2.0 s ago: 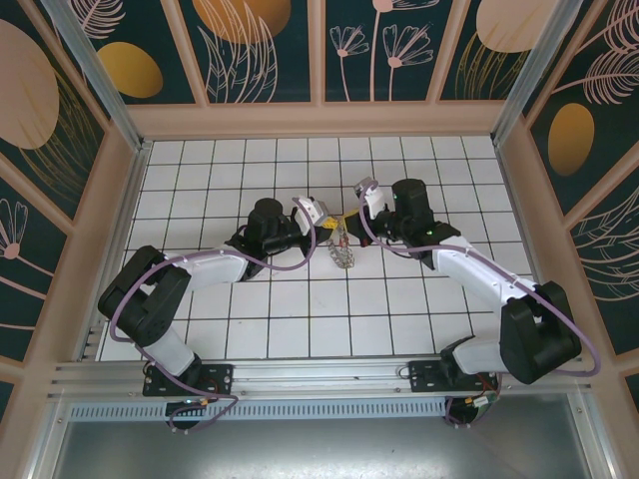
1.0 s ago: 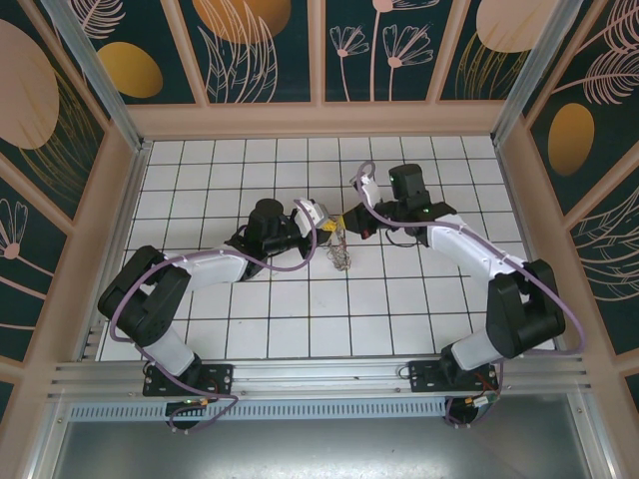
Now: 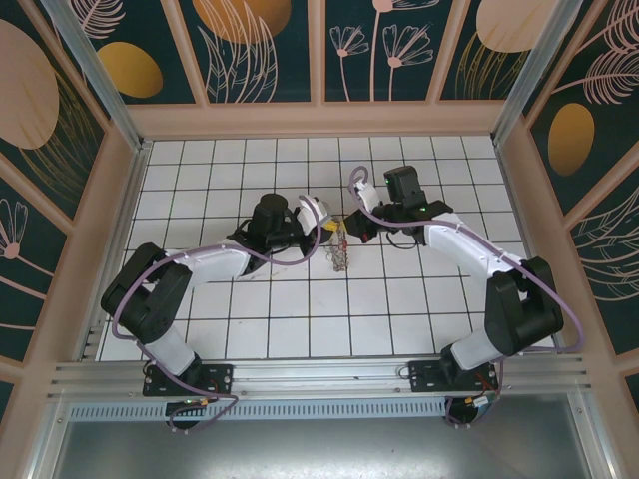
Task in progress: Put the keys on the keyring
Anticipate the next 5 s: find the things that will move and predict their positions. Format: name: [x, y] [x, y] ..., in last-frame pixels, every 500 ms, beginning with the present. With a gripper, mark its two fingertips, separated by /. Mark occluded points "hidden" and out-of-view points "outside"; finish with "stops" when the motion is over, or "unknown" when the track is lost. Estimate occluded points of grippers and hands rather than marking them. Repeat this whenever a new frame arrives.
metal disc with keyrings: [338, 247] [337, 247] [340, 248] [342, 250] [347, 259] [349, 265] [350, 267] [350, 266] [348, 265] [339, 263] [339, 263]
key with solid red tag: [344, 249] [341, 249] [345, 249] [349, 252] [357, 267] [361, 278] [365, 288] stops
key with red and white tag: [342, 232] [339, 231] [344, 234] [351, 239] [364, 250] [374, 256] [380, 255] [380, 254] [380, 254] [373, 253] [373, 253]
robot's left gripper: [336, 227]/[336, 227] [337, 227]/[337, 228] [338, 227]/[338, 228] [349, 230]/[349, 230] [368, 247]/[368, 248] [369, 258]/[369, 258] [365, 248]/[368, 256] [322, 238]/[329, 243] [311, 232]/[318, 234] [306, 231]/[315, 232] [298, 225]/[309, 226]
robot's right gripper: [342, 224]/[342, 224] [339, 223]/[339, 223] [343, 222]/[346, 220] [378, 198]/[384, 196] [419, 192]/[424, 193] [406, 217]/[409, 219] [388, 225]/[392, 226] [372, 247]/[378, 248] [373, 261]/[378, 263] [358, 260]/[362, 262] [362, 253]/[368, 254]

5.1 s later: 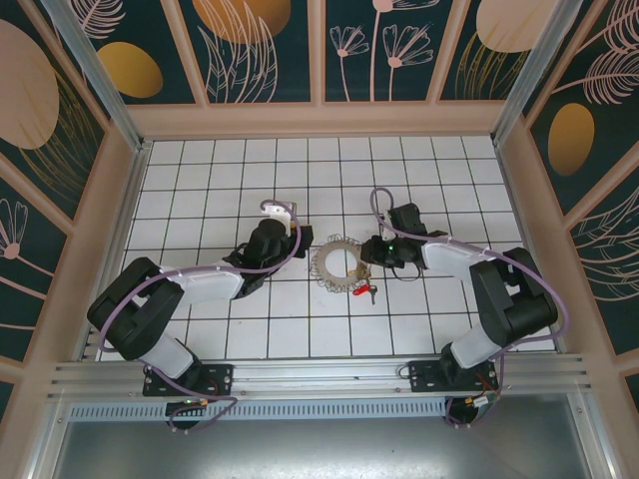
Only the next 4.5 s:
robot's left gripper: [298, 225]/[309, 227] [298, 226]/[309, 227] [277, 222]/[293, 222] [242, 214]/[278, 211] [220, 212]/[258, 207] [202, 211]/[241, 205] [176, 214]/[214, 206] [177, 219]/[214, 218] [173, 217]/[209, 214] [172, 218]/[208, 214]
robot's right gripper: [363, 255]/[369, 256] [358, 260]/[364, 262] [384, 217]/[394, 218] [442, 218]/[464, 224] [438, 216]/[473, 225] [425, 224]/[459, 226] [430, 213]/[464, 217] stops

